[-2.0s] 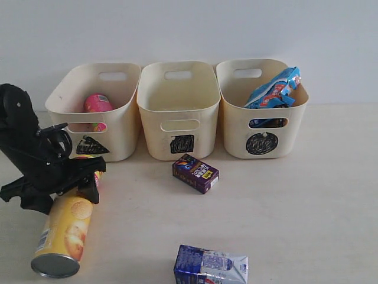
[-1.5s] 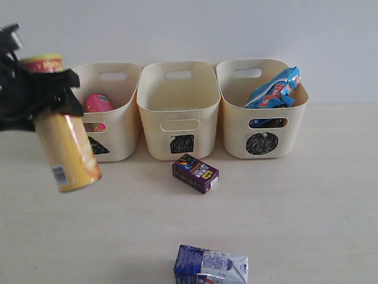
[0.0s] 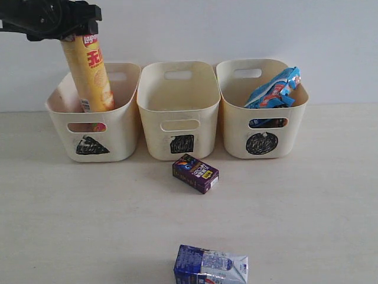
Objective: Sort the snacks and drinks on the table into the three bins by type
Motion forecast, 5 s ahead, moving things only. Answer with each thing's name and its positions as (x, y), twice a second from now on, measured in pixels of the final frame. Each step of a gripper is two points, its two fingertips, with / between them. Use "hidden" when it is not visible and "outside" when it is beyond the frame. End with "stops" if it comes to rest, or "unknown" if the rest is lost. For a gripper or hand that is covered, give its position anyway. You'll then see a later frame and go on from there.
yellow chips can: (87, 68) (79, 68) (72, 82) (65, 94) (62, 92) stops
robot's left gripper: (71, 33)/(103, 29) (63, 33)/(96, 28) (68, 51)/(109, 45) (55, 5)/outside (68, 17)/(71, 16) outside outside outside outside outside outside
robot's right gripper: outside outside outside outside outside outside outside (314, 171)/(314, 171) (239, 228)/(239, 228) outside/(227, 248) outside/(219, 253)

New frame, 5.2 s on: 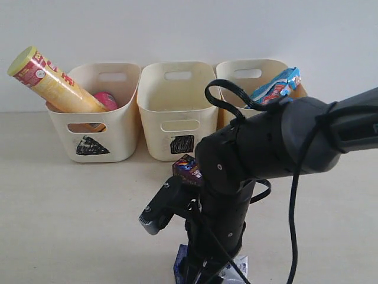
blue and white milk carton: (211, 269) (210, 270) (200, 215) (190, 77) (185, 85) (181, 93) (181, 105) (185, 115) stops
robot's right gripper: outside/(216, 257) outside/(212, 265) (191, 246)/(204, 217) (174, 88)/(197, 74) (163, 55)/(187, 48) (156, 68)/(179, 61) (148, 72)/(183, 61) (216, 85)/(216, 85) (202, 168)/(220, 155) (191, 182)/(221, 162) (191, 190)/(216, 173)

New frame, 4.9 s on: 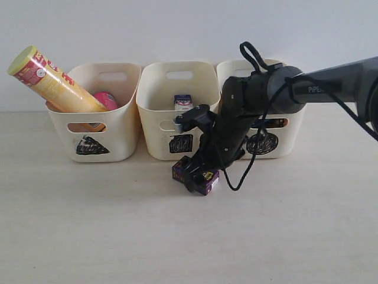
purple juice box: (196, 175) (194, 165) (189, 137) (183, 91) (179, 75) (180, 102) (180, 130) stops
robot's right gripper: (188, 188)/(217, 169) (195, 189)/(212, 177) (189, 153)/(207, 142) (180, 103)/(200, 92) (177, 100)/(196, 89) (173, 96)/(200, 82) (176, 83)/(196, 74) (217, 116)/(217, 116) (342, 104)/(343, 104) outside outside

